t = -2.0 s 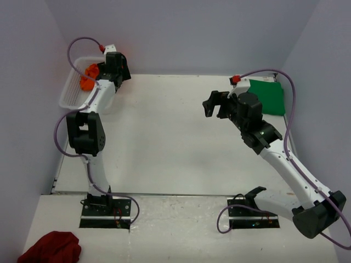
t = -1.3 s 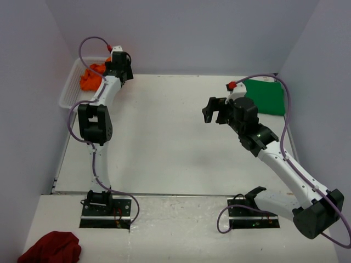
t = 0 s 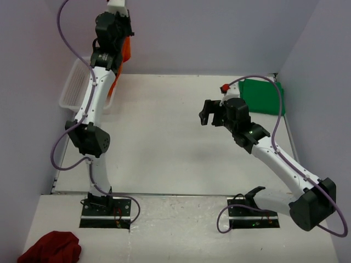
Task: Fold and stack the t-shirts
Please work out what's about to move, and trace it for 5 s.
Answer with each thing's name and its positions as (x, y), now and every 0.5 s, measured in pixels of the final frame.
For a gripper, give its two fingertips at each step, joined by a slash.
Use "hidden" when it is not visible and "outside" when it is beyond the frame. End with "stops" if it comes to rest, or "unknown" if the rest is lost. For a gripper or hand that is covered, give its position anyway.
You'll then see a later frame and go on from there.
orange t-shirt: (115, 63) (151, 79) (176, 154) (170, 174) (169, 172) (169, 171) (171, 157) (183, 143) (194, 135) stops
robot's left gripper: (128, 17)/(128, 17) (138, 13)/(138, 13) (163, 67)/(163, 67) (153, 88)/(153, 88) (151, 81)/(156, 81) (151, 93)/(156, 93) (144, 104)/(150, 104) (144, 124)/(157, 126) (173, 152)/(182, 156) (192, 176)/(201, 182) (195, 176)/(203, 181)
robot's right gripper: (200, 114)/(219, 112) (212, 107)/(232, 109) (206, 112)/(225, 113) (189, 147)/(203, 144) (180, 163)/(188, 161) (183, 162)/(186, 161) (181, 130)/(181, 130) (190, 64)/(190, 64) (204, 79)/(204, 79) (214, 82)/(214, 82) (213, 88)/(213, 88)

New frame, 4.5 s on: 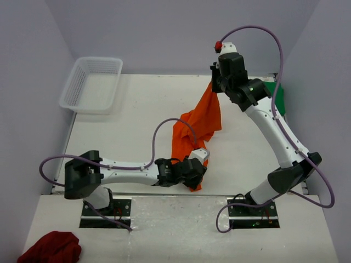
orange t-shirt: (196, 133) (196, 133) (195, 134) (195, 135) (194, 139) (192, 140) (192, 138) stops
robot's left gripper: (191, 176)/(200, 182) (195, 176)/(203, 181) (195, 185)/(202, 190) (191, 184)/(191, 184) (164, 175)/(164, 175) (155, 171)/(155, 171) (155, 173)/(155, 173) (159, 173)/(159, 173) (161, 173)/(161, 173) stops
robot's right gripper: (214, 82)/(214, 82) (213, 87)/(213, 87) (213, 88)/(213, 88) (213, 89)/(213, 89) (212, 107)/(212, 107) (204, 112)/(204, 112) (205, 81)/(205, 81) (201, 111)/(215, 111) (208, 123)/(216, 124) (212, 129)/(221, 131) (212, 130)/(220, 132)

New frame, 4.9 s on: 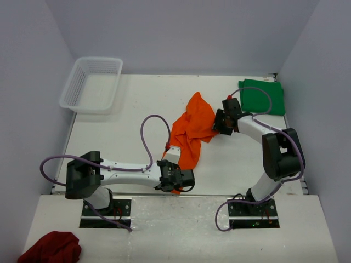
orange t-shirt: (191, 137) (190, 136) (190, 135) (189, 114) (189, 121) (188, 136) (186, 143) (184, 149) (184, 148) (184, 141) (192, 119)
robot's left gripper: (161, 175)/(161, 175) (161, 174)/(161, 174) (152, 138)/(152, 138) (110, 97)/(110, 97) (79, 85)/(79, 85) (79, 84)/(79, 84) (119, 83)/(119, 83) (132, 114)/(132, 114) (126, 118)/(126, 118) (120, 107)/(120, 107) (97, 92)/(97, 92)
robot's right gripper: (212, 130)/(220, 132) (215, 131)/(215, 131) (224, 98)/(224, 98) (247, 59)/(247, 59) (270, 68)/(270, 68) (300, 123)/(300, 123) (252, 81)/(252, 81) (214, 84)/(214, 84) (214, 84)/(214, 84) (225, 74)/(225, 74) (255, 64)/(255, 64)

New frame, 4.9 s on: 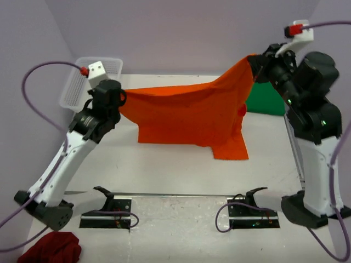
orange t-shirt: (195, 114) (181, 135) (177, 166) (175, 176) (173, 160) (174, 143) (179, 130) (181, 126) stops
robot's left gripper: (109, 93)/(109, 93) (62, 99)/(62, 99) (34, 98)/(34, 98) (97, 92)/(97, 92) (121, 115)/(121, 115) (122, 114)/(122, 114) (117, 108)/(117, 108) (118, 101)/(125, 100) (114, 98)/(130, 93) (197, 136)/(197, 136) (208, 150)/(208, 150)
robot's right gripper: (250, 55)/(250, 55) (265, 92)/(265, 92) (295, 137)/(295, 137) (232, 95)/(232, 95) (210, 90)/(210, 90) (215, 80)/(215, 80) (222, 60)/(222, 60) (215, 70)/(226, 68) (225, 81)/(242, 82) (238, 109)/(238, 109) (229, 127)/(229, 127)

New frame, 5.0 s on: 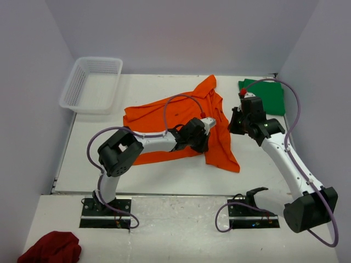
robot's left gripper: (208, 150)/(208, 150) (199, 150)/(199, 150) (187, 146)/(187, 146) (185, 144)/(185, 144) (186, 144)/(186, 144) (185, 145)/(185, 145) (185, 145)/(185, 145) (174, 145)/(188, 149) (141, 163)/(146, 162) (129, 165)/(137, 162) (122, 166)/(130, 162)
robot's right gripper: (229, 127)/(229, 127) (224, 130)/(228, 130) (216, 151)/(220, 151) (208, 171)/(213, 171) (199, 175)/(207, 175) (201, 175)/(202, 175) (207, 175)/(207, 175) (215, 173)/(215, 173) (217, 167)/(217, 167) stops

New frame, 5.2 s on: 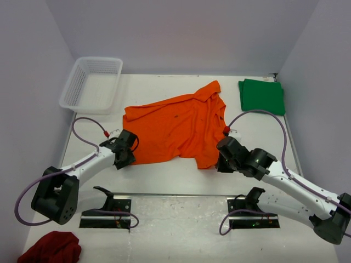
orange t-shirt: (177, 128) (177, 129) (178, 130) (179, 132) (179, 132) (179, 117) (171, 102) (198, 117) (190, 113) (190, 70) (192, 80)
robot's left gripper: (123, 165)/(130, 162) (126, 163)/(126, 163) (125, 162)/(125, 162) (119, 154)/(119, 154) (116, 144)/(116, 144) (112, 97)/(112, 97) (104, 73)/(104, 73) (80, 50)/(80, 50) (137, 51)/(137, 51) (125, 35)/(125, 35) (98, 49)/(98, 49)
robot's right gripper: (217, 166)/(217, 166) (217, 166)/(217, 166) (227, 163)/(227, 163) (235, 163)/(235, 163) (236, 159)/(236, 159) (233, 101)/(233, 101) (246, 63)/(246, 63) (321, 76)/(321, 76) (228, 33)/(228, 33) (247, 29)/(247, 29) (294, 61)/(294, 61)

